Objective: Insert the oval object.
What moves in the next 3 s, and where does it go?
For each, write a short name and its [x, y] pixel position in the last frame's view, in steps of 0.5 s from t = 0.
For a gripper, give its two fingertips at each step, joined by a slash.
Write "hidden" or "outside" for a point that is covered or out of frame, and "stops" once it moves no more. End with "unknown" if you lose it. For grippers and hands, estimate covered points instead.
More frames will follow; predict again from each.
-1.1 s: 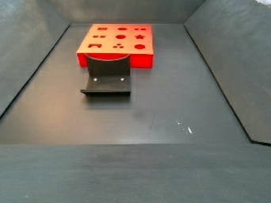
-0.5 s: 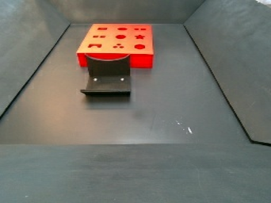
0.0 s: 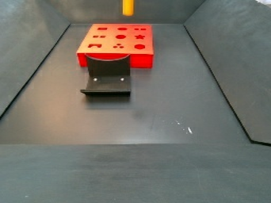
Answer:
yellow oval peg: [128, 5] [122, 9] [117, 14] [123, 14] [122, 18] [121, 24] [122, 28]
robot gripper: outside [115, 1]/[128, 1] [111, 9]/[123, 9] [117, 9]/[129, 9] [116, 14]/[128, 14] [115, 20]/[127, 20] [116, 24]/[128, 24]

